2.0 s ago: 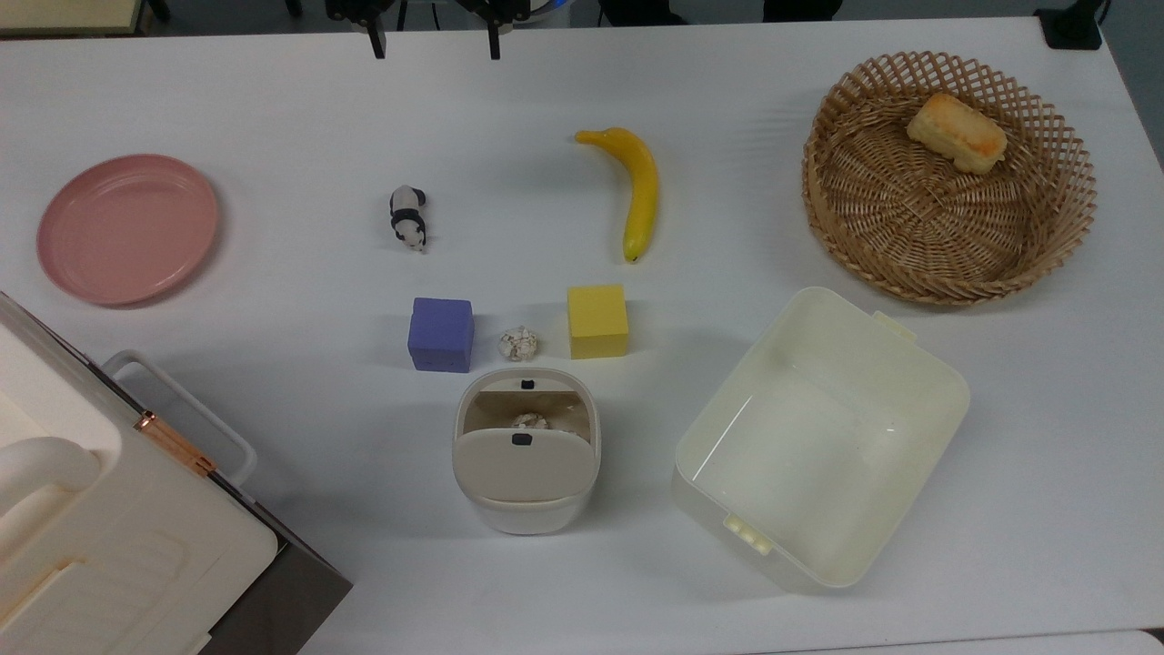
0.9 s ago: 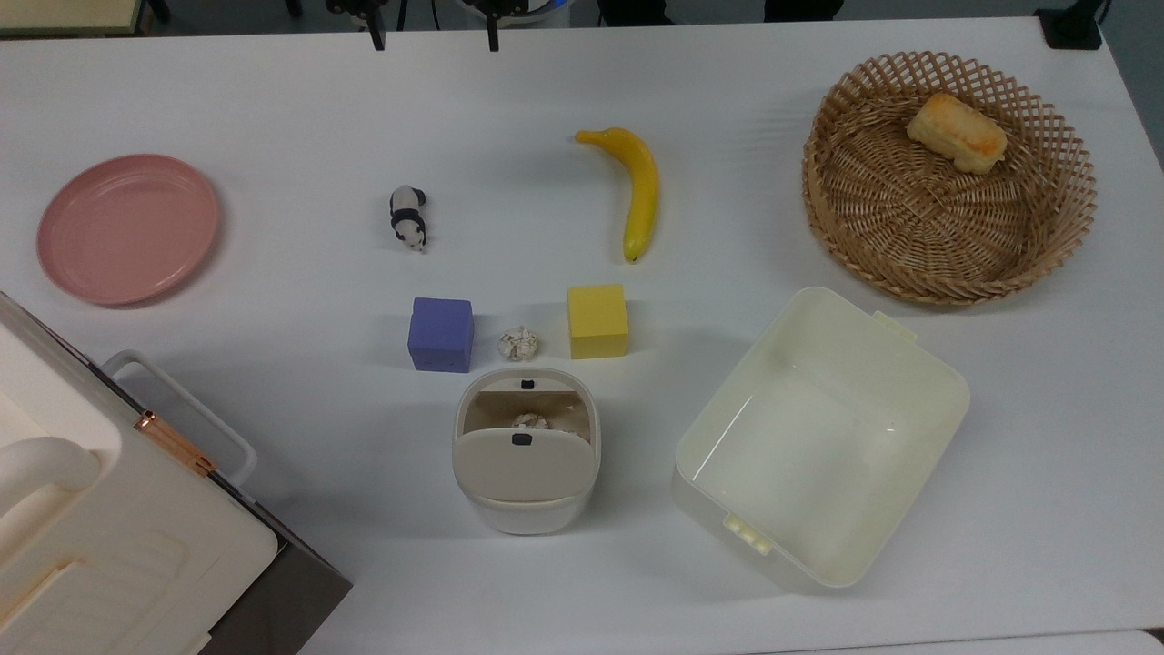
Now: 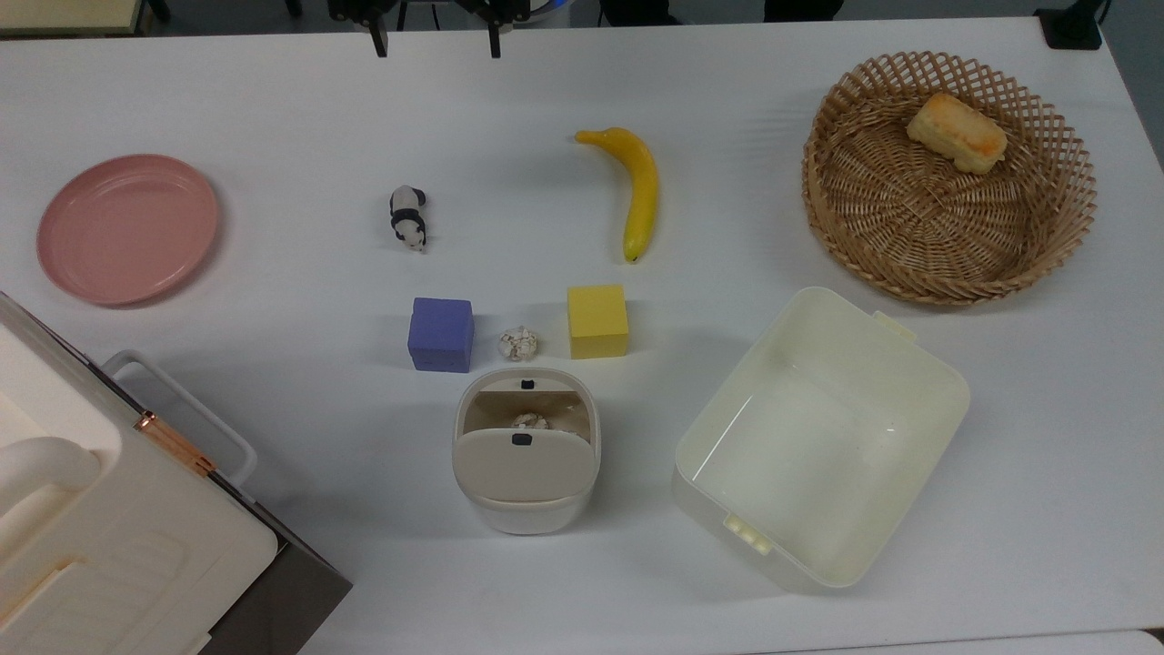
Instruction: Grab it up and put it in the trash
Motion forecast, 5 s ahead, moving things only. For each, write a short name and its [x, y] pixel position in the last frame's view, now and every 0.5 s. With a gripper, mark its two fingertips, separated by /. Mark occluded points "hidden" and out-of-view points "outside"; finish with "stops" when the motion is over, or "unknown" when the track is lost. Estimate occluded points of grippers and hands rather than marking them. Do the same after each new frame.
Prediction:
crumpled white paper ball: [518, 344] [518, 344] [518, 344] [518, 344] [518, 344] [518, 344] [520, 347] [520, 344] [515, 325] [509, 285] [495, 183]
gripper: [388, 52]/[490, 52] [401, 96]/[500, 109] [435, 167]/[516, 207] [483, 270]/[537, 326] [503, 322]/[549, 379] [507, 337]/[541, 379] [512, 349]/[531, 373] [511, 349]/[530, 373] [506, 326]/[526, 350] [498, 284]/[521, 307] [481, 197]/[519, 214]

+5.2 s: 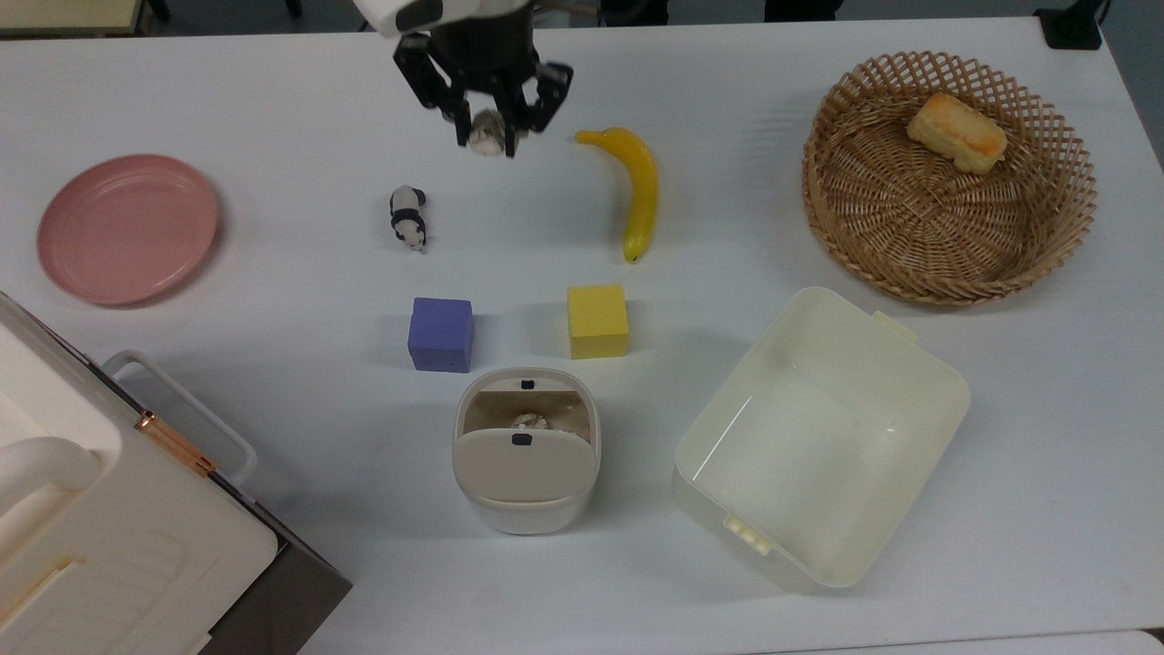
crumpled white paper ball: [487, 133] [474, 70] [461, 57] [466, 131] [488, 257] [520, 311] hidden [547, 222] stops
gripper: [466, 141]/[509, 150] [452, 82]/[498, 85] [439, 71]/[485, 71] [443, 146]/[489, 145] [462, 284]/[509, 283] [512, 381]/[560, 379] [505, 382]/[558, 380] [455, 228]/[538, 230] [482, 192]/[560, 191] [514, 211]/[584, 206] [535, 237]/[567, 235]

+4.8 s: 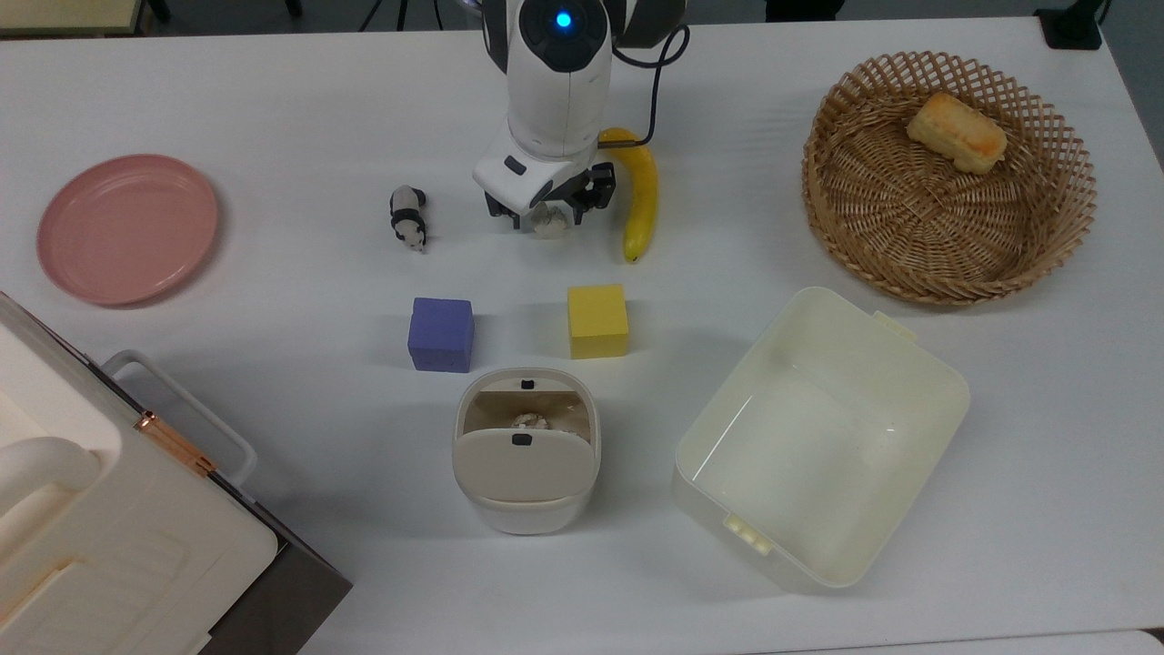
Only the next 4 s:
crumpled white paper ball: [549, 220] [544, 229] [543, 255] [538, 346] [542, 397] hidden hidden hidden hidden
gripper: [521, 228]/[579, 224] [536, 239]/[554, 239] [536, 264]/[555, 264] [526, 350]/[547, 349] [527, 413]/[556, 412] [500, 408]/[581, 406] [478, 332]/[566, 333] [448, 161]/[548, 168] [436, 67]/[533, 75]

